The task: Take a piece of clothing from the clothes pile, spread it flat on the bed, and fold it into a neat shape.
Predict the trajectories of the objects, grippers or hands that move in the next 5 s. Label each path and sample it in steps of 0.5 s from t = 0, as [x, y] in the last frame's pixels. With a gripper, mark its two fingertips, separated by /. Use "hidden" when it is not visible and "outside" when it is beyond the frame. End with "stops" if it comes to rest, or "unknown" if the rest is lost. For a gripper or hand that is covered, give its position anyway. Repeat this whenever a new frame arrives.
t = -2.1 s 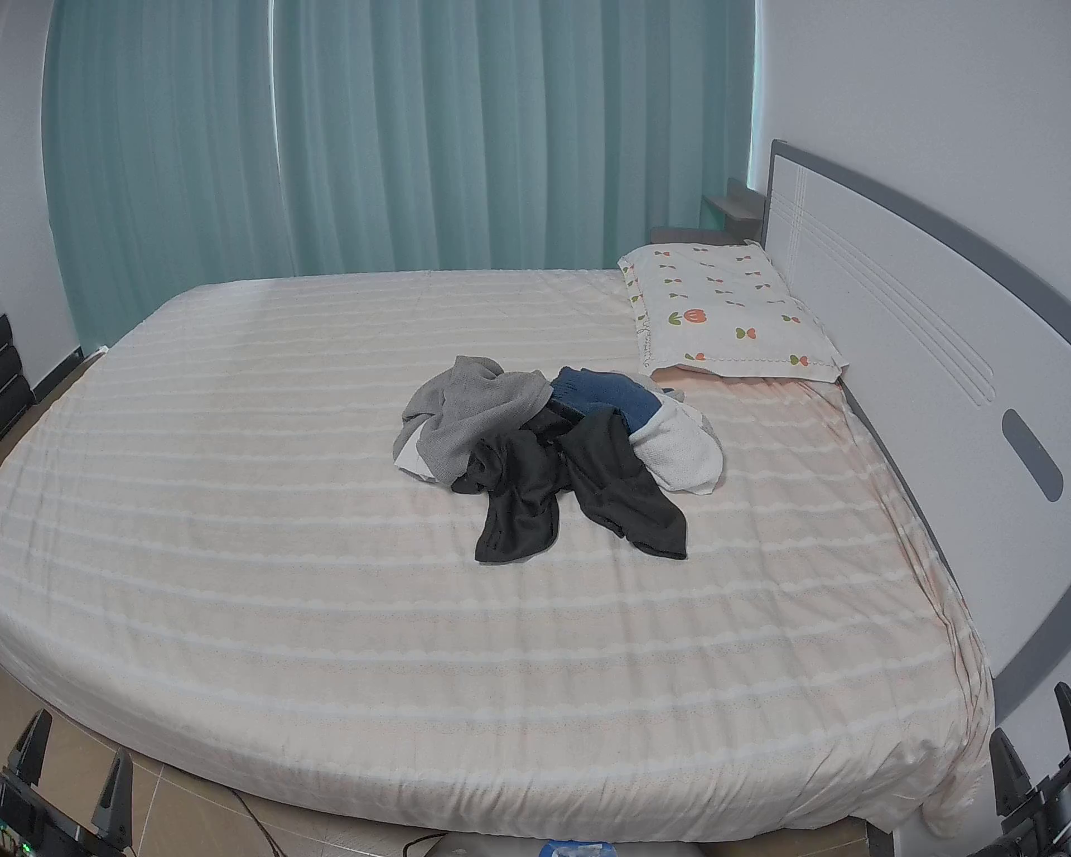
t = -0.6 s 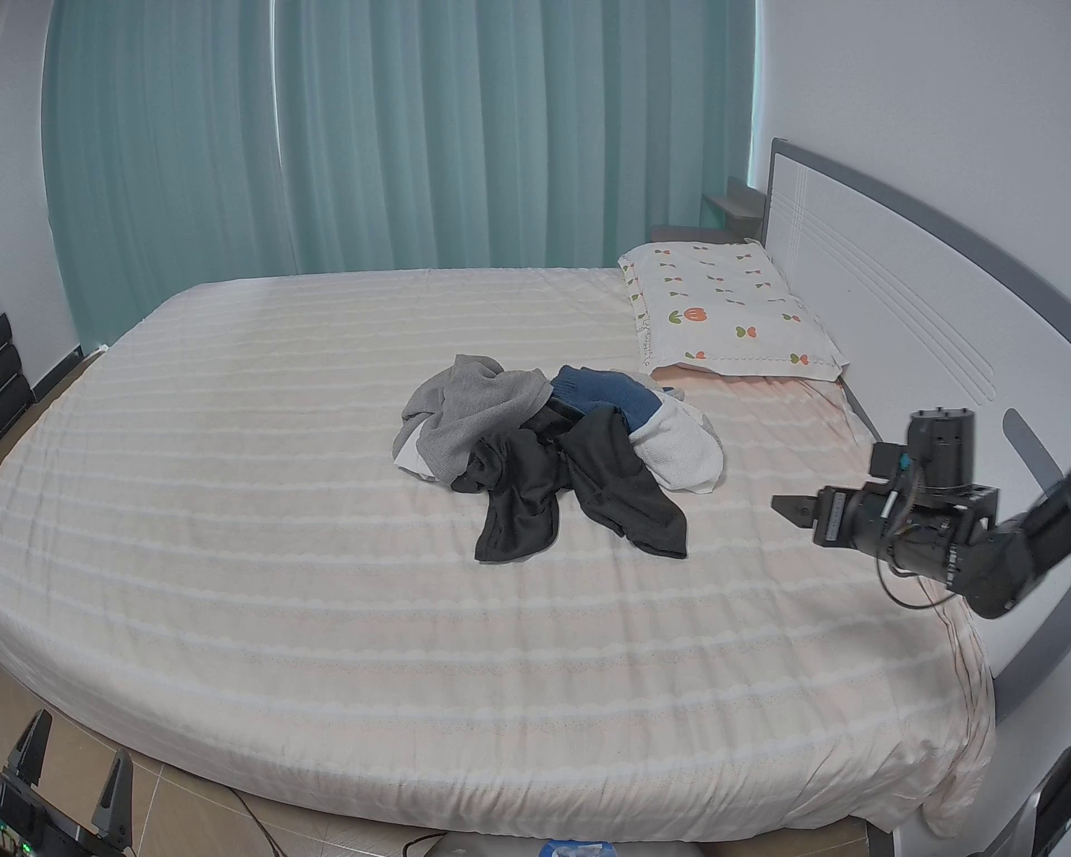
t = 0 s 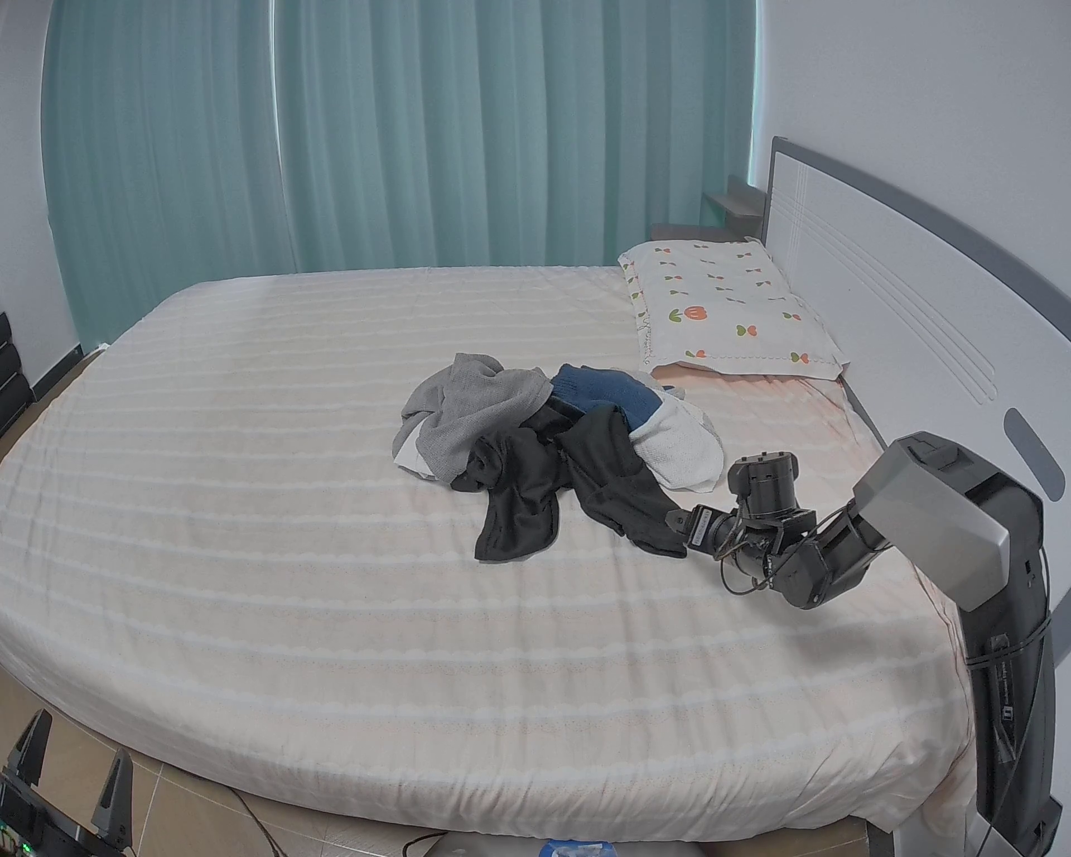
black T-shirt: [572, 479] [572, 479] [572, 479] [574, 479] [579, 487] [616, 542] [632, 550] [638, 553] [638, 551] [638, 544] [642, 542]
robot's left gripper: [50, 714]/[125, 752] [50, 714]/[125, 752] [50, 714]/[125, 752] [50, 714]/[125, 752] [50, 714]/[125, 753] [28, 693]/[89, 725] [66, 610]/[132, 634] [254, 595]/[340, 613] [410, 615]/[496, 617] [462, 608]/[541, 604] [473, 589]/[548, 588]
robot's right gripper: [671, 511]/[731, 532] [640, 512]/[700, 532] [635, 514]/[688, 532] [659, 537]/[664, 538] [685, 538]/[689, 540] [764, 529]/[767, 531] [784, 493]/[786, 496] [767, 460]/[769, 464] [727, 423]/[730, 427] [749, 395]/[751, 399] [760, 390]/[762, 395]

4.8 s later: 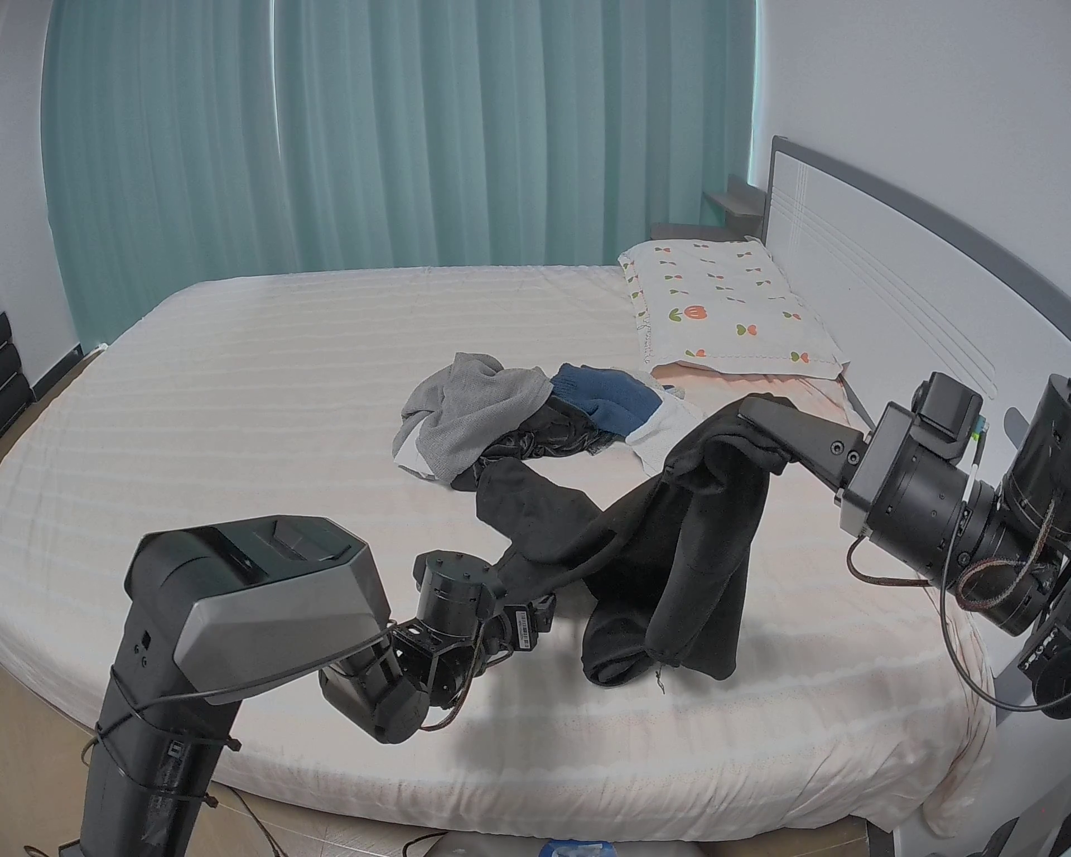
black T-shirt: [641, 542] [644, 542] [646, 544] [658, 536] [634, 559] [624, 567] [618, 563] [624, 556] [628, 547] [626, 541] [622, 538]
robot's left gripper: [470, 597]/[547, 598] [481, 589]/[539, 586] [482, 566]/[487, 564] [389, 508]/[393, 504] [350, 553]/[353, 549] [344, 568]/[347, 564] [349, 569]/[352, 565] [344, 560]/[347, 557] [339, 553]/[341, 549] [332, 542]/[335, 538] [326, 526]/[329, 522]
robot's right gripper: [755, 392]/[757, 397] [764, 389]/[766, 394] [760, 404]/[762, 408] [817, 336]/[819, 341] [811, 388]/[814, 392] [801, 411]/[804, 415] [800, 416]/[803, 420] [808, 413]/[811, 417] [819, 408]/[822, 412] [819, 382]/[822, 387] [800, 371]/[803, 376]

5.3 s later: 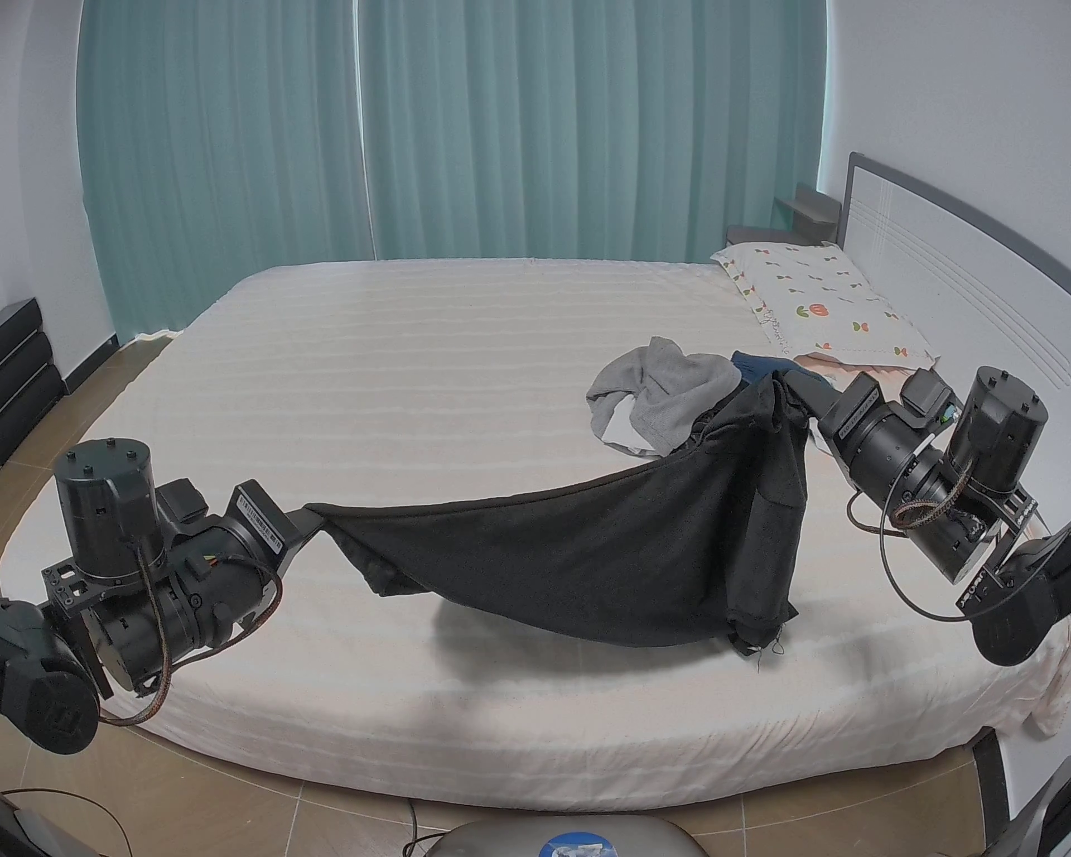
black T-shirt: [619, 536] [619, 538] [619, 541] [620, 546] [623, 537] [631, 492] [642, 431] [643, 418] [626, 478] [619, 547] [615, 609]
robot's left gripper: [322, 520]/[324, 515] [321, 522]/[323, 517] [321, 523]/[324, 519] [326, 531]/[329, 527] [327, 532]/[329, 528] [303, 514]/[305, 510] [270, 336]/[272, 330] [335, 295]/[338, 289] [394, 323]/[398, 319] [420, 400]/[424, 397] [426, 490]/[451, 468]
robot's right gripper: [796, 369]/[798, 374] [792, 375]/[795, 380] [792, 379]/[794, 384] [796, 386]/[798, 391] [801, 384]/[804, 388] [871, 297]/[873, 302] [962, 78]/[964, 85] [879, 92]/[882, 98] [817, 187]/[820, 191] [770, 258]/[774, 262] [731, 361]/[755, 378]

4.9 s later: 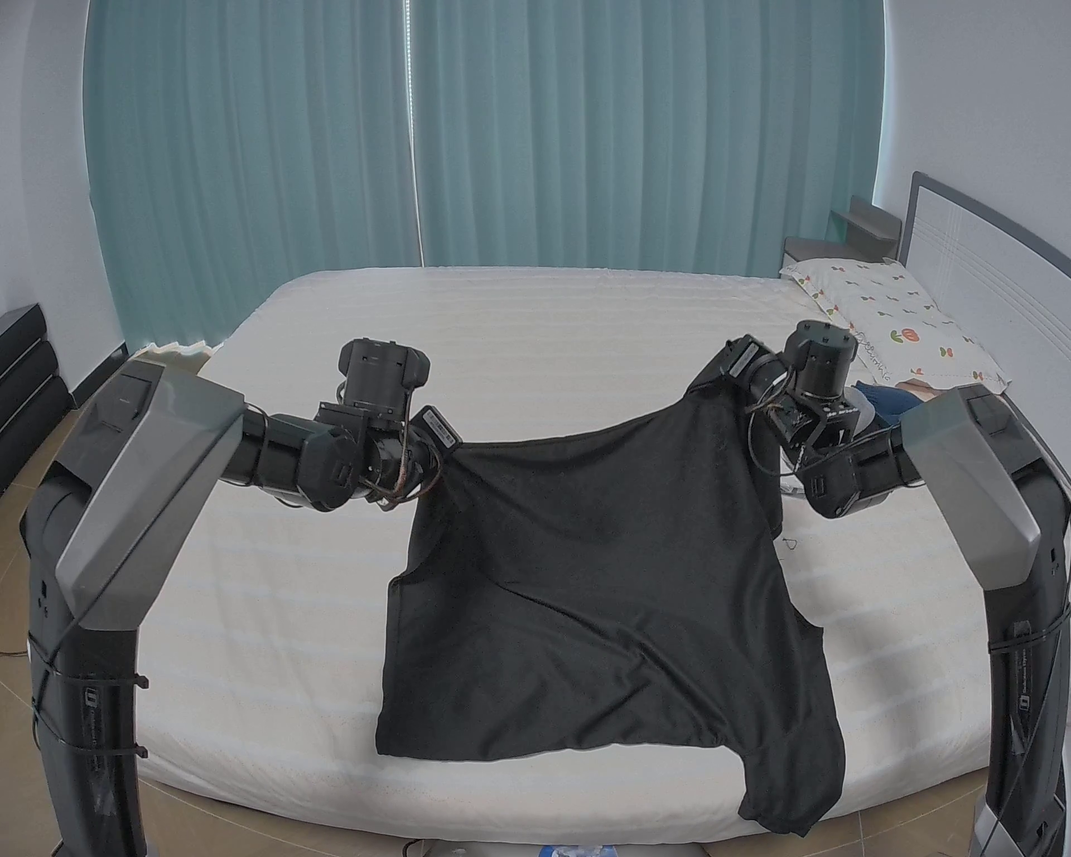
black T-shirt: [616, 603] [614, 633] [614, 633] [614, 633] [614, 604] [611, 599] [578, 603] [562, 603] [562, 592] stops
robot's left gripper: [432, 467]/[440, 460] [397, 542]/[453, 496] [373, 599]/[434, 553] [355, 658]/[417, 606] [377, 703]/[433, 648] [389, 720]/[441, 662] [376, 728]/[430, 673] [362, 728]/[417, 675] [329, 723]/[387, 678] [325, 702]/[379, 656] [322, 688]/[382, 650]
robot's right gripper: [745, 345]/[752, 350] [716, 426]/[770, 456] [748, 505]/[803, 533] [787, 593]/[833, 625] [793, 653]/[833, 683] [791, 659]/[830, 692] [787, 665]/[825, 698] [784, 668]/[823, 701] stops

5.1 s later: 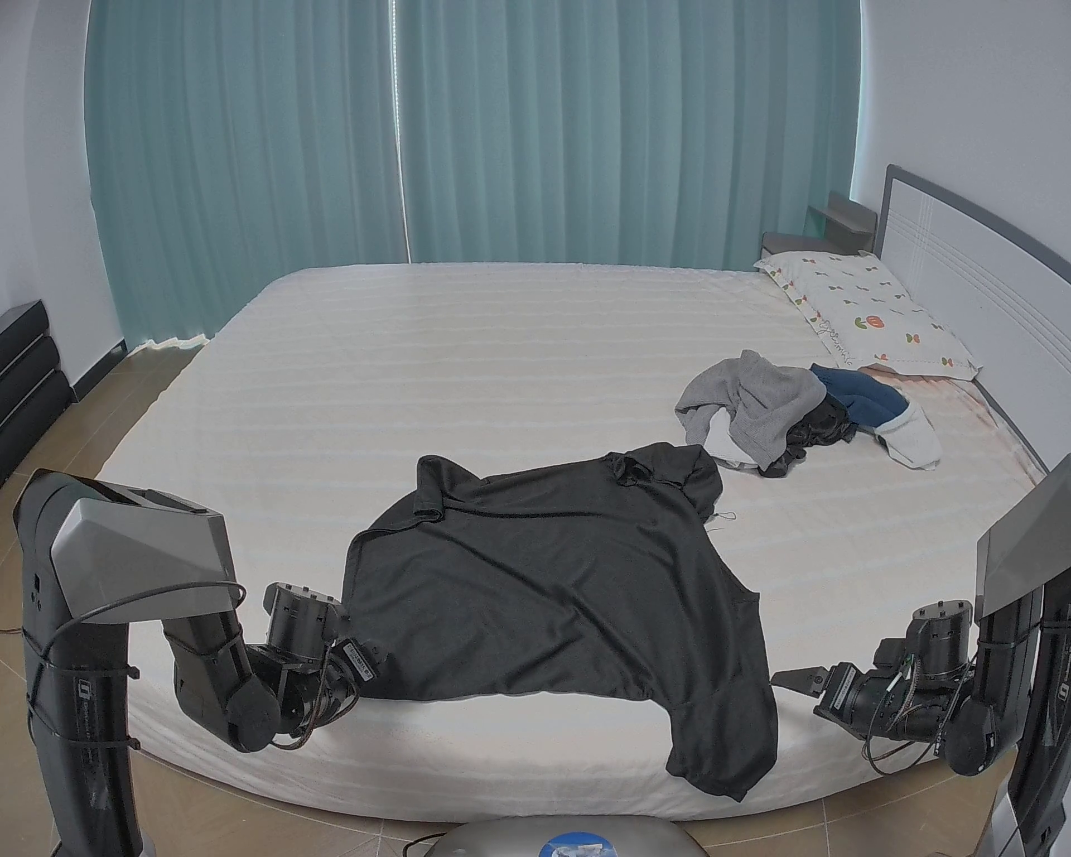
black T-shirt: [562, 591] [561, 593] [557, 596] [551, 608] [553, 612] [556, 616] [556, 619] [554, 621] [562, 622] [572, 626] [571, 653]
robot's left gripper: [325, 688]/[380, 653] [329, 680]/[332, 677] [298, 686]/[301, 684] [271, 711]/[275, 709] [265, 710]/[269, 708] [268, 711]/[272, 709] [258, 721]/[305, 699] [255, 696]/[315, 664] [255, 681]/[311, 642] [259, 679]/[313, 636] [269, 661]/[319, 612]
robot's right gripper: [777, 670]/[817, 701] [776, 658]/[817, 689] [754, 612]/[799, 636] [738, 629]/[784, 651] [773, 651]/[776, 652] [802, 689]/[805, 689] [782, 685]/[821, 690] [783, 623]/[824, 653] [783, 617]/[823, 648] [784, 610]/[824, 641] [784, 602]/[821, 636]

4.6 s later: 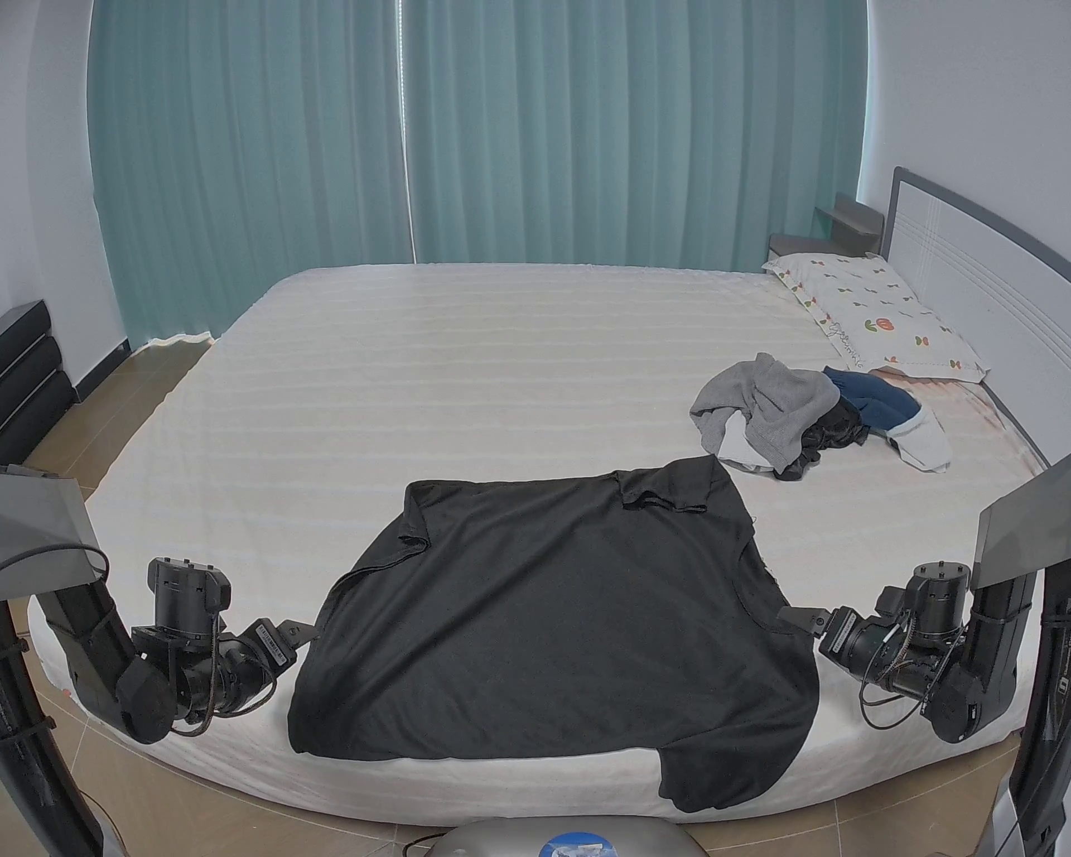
black T-shirt: [572, 628] [571, 659] [571, 662] [571, 663] [571, 663] [570, 662] [564, 658] [557, 654] stops
robot's left gripper: [261, 678]/[313, 634] [271, 652]/[321, 602] [320, 583]/[373, 534] [380, 557]/[434, 514] [390, 572]/[444, 533] [409, 555]/[413, 553] [364, 510]/[367, 507] [342, 503]/[345, 500] [331, 495]/[334, 492] [321, 500]/[323, 498] [319, 510]/[331, 497]
robot's right gripper: [786, 604]/[825, 635] [783, 602]/[819, 638] [776, 603]/[807, 644] [767, 612]/[799, 652] [758, 622]/[792, 661] stops

